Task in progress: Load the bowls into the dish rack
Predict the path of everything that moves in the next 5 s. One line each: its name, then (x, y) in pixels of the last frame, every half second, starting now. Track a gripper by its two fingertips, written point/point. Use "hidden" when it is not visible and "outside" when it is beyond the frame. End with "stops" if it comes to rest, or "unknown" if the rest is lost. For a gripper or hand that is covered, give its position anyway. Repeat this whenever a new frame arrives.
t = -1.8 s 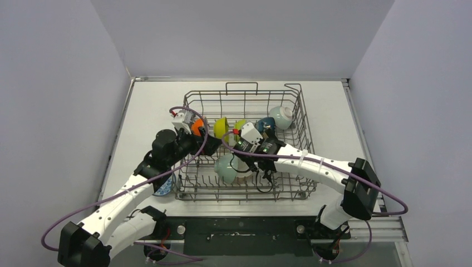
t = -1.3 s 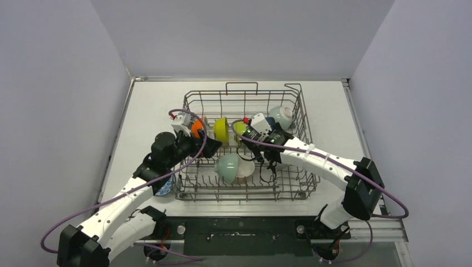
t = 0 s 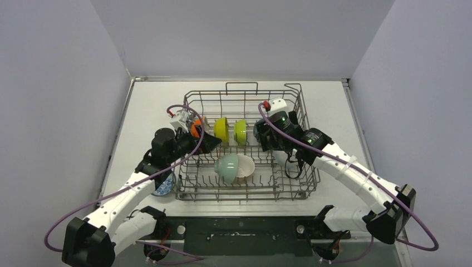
mint green floral bowl: (226, 168) (226, 168) (224, 166) (221, 164) (218, 161) (226, 148) (235, 151) (241, 157) (241, 160) (240, 164) (243, 156)
robot's left gripper: (206, 140)/(221, 139) (195, 139)/(212, 140) (190, 139)/(208, 140) (187, 139)/(206, 140) (185, 136)/(204, 139) (190, 128)/(208, 141) (211, 135)/(217, 161) (237, 145)/(230, 170) (242, 152)/(230, 173) (241, 155)/(232, 171) (234, 151)/(230, 169)
robot's right gripper: (265, 140)/(286, 132) (234, 154)/(250, 151) (227, 157)/(233, 157) (224, 161)/(225, 162) (220, 158)/(221, 158) (227, 144)/(228, 143) (244, 150)/(245, 149) (242, 157)/(243, 156) (239, 161)/(239, 160) (238, 162)/(239, 161) (237, 155)/(243, 143)

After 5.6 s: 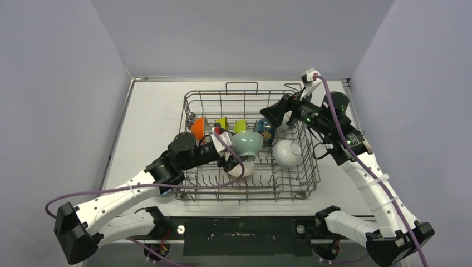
mint green floral bowl: (246, 145) (260, 157) (275, 169) (286, 179) (287, 181) stops
robot's left gripper: (240, 137)/(247, 155) (260, 151)/(269, 155) (276, 163)/(287, 164) (281, 173)/(293, 176) (287, 174)/(299, 179) (284, 166)/(301, 177) (249, 142)/(268, 152) (203, 134)/(224, 142) (184, 140)/(205, 141) (181, 138)/(201, 137) (180, 138)/(200, 138)
robot's right gripper: (261, 110)/(278, 101) (267, 105)/(286, 98) (268, 107)/(287, 100) (269, 108)/(288, 101) (269, 108)/(288, 102) (269, 109)/(288, 102) (268, 108)/(287, 102) (254, 125)/(271, 118) (218, 172)/(231, 159) (217, 176)/(231, 163) (215, 171)/(227, 163)

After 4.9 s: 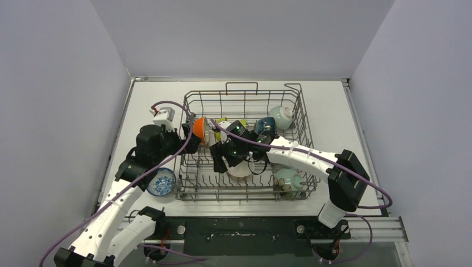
beige bowl with white interior: (239, 165) (239, 163) (240, 160) (240, 153) (240, 152) (240, 153) (239, 155) (238, 156) (234, 156) (220, 142) (196, 126)
robot's left gripper: (180, 139)/(200, 139) (177, 136)/(198, 137) (179, 134)/(200, 139) (199, 136)/(213, 155) (216, 141)/(220, 167) (230, 142)/(229, 166) (239, 143)/(236, 166) (238, 148)/(234, 165) (232, 148)/(233, 166) (216, 138)/(226, 152) (184, 122)/(199, 126)
robot's right gripper: (215, 170)/(227, 162) (221, 172)/(225, 169) (225, 167)/(226, 166) (238, 145)/(240, 144) (238, 148)/(239, 147) (235, 151)/(236, 150) (234, 152)/(235, 151) (233, 153)/(235, 150) (234, 142)/(243, 130) (249, 130)/(263, 123) (228, 157)/(238, 146)

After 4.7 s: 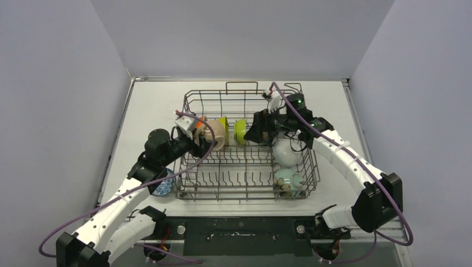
mint green floral bowl: (289, 184) (289, 184) (289, 184) (288, 183) (286, 183) (284, 184) (284, 184) (282, 186) (279, 193) (278, 199) (277, 200)
beige bowl with white interior: (214, 135) (186, 121) (177, 126) (168, 128) (163, 129) (160, 129) (157, 129) (157, 130) (159, 133) stops
wire dish rack: (247, 145) (247, 145) (247, 145) (247, 144) (244, 144) (242, 145) (242, 145) (240, 147) (237, 151) (235, 156) (234, 157)
orange bowl: (200, 130) (200, 130) (200, 130) (199, 129) (197, 129) (195, 130) (194, 130) (193, 132) (191, 135) (190, 139) (190, 139)
larger lime green bowl: (221, 130) (221, 130) hidden hidden (219, 129) (216, 130) (216, 130) (215, 132) (213, 136) (212, 140) (212, 140)
smaller lime green bowl: (240, 132) hidden hidden (240, 132) (238, 132) (236, 132) (236, 132) (234, 134) (232, 138) (230, 143) (230, 143)
dark blue glazed bowl: (265, 131) (265, 131) (265, 131) (264, 130) (262, 130) (260, 131) (259, 131) (258, 133) (257, 137) (255, 142) (255, 142)
pale blue bowl: (281, 117) (281, 117) (281, 117) (281, 117) (279, 117) (277, 117) (276, 117) (275, 119) (274, 124) (274, 129) (274, 129)
white bowl: (287, 153) (287, 153) (287, 153) (287, 153) (284, 153) (282, 153) (281, 153) (280, 156) (278, 161) (277, 167) (277, 167)
robot's left gripper: (204, 131)/(216, 140) (177, 121)/(192, 123) (168, 127)/(184, 128) (157, 129)/(175, 129) (153, 131)/(171, 130) (151, 131)/(169, 130) (150, 132)/(168, 131) (149, 132)/(168, 131) (149, 135)/(168, 134) (151, 135)/(169, 134) (154, 133)/(172, 133)
robot's right gripper: (244, 137)/(257, 130) (220, 158)/(230, 145) (212, 163)/(219, 148) (206, 167)/(212, 152) (196, 159)/(200, 151) (188, 161)/(193, 151) (183, 162)/(189, 151) (184, 157)/(185, 156) (182, 163)/(183, 160) (180, 169)/(181, 166) (179, 173)/(188, 154)

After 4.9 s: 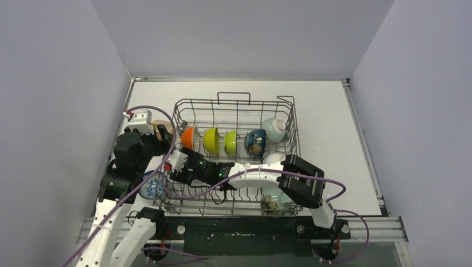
beige bowl with white interior: (160, 133) (170, 125) (187, 127) (205, 132) (222, 148) (232, 161) (232, 166) (234, 165) (236, 159) (237, 161) (236, 166)
robot's left gripper: (153, 135)/(171, 134) (159, 126)/(177, 127) (171, 123)/(187, 127) (201, 129)/(212, 136) (222, 142)/(231, 156) (229, 152)/(232, 172) (231, 155)/(232, 175) (231, 156)/(232, 176) (222, 147)/(228, 173) (217, 140)/(226, 166) (214, 137)/(227, 162)
robot's right gripper: (179, 172)/(185, 156) (183, 161)/(195, 141) (197, 155)/(208, 138) (224, 135)/(234, 123) (247, 128)/(258, 116) (245, 150)/(247, 133) (233, 167)/(230, 156) (233, 170)/(232, 167) (232, 167)/(231, 165) (235, 162)/(236, 161) (245, 150)/(246, 150)

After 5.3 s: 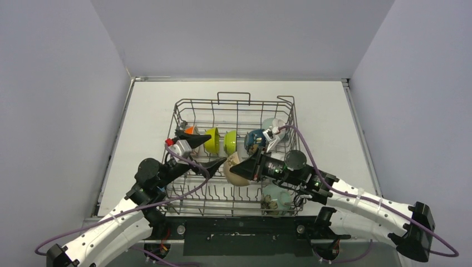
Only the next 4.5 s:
beige bowl with white interior: (236, 169) (233, 171) (230, 173) (226, 171) (225, 169) (226, 166) (226, 166) (225, 169) (228, 172) (231, 171)
robot's left gripper: (211, 135)/(226, 157) (208, 139)/(224, 144) (213, 165)/(229, 158) (219, 178)/(235, 169) (227, 178)/(237, 172) (221, 168)/(231, 163) (214, 162)/(227, 161) (214, 166)/(229, 169) (218, 167)/(234, 171) (223, 166)/(239, 171)
robot's right gripper: (231, 168)/(232, 167) (226, 175)/(228, 174) (221, 179)/(223, 177) (218, 181)/(220, 179) (220, 182)/(222, 180) (217, 178)/(234, 163) (242, 144)/(258, 137) (259, 132)/(272, 131) (260, 132)/(275, 134) (261, 133)/(275, 134)

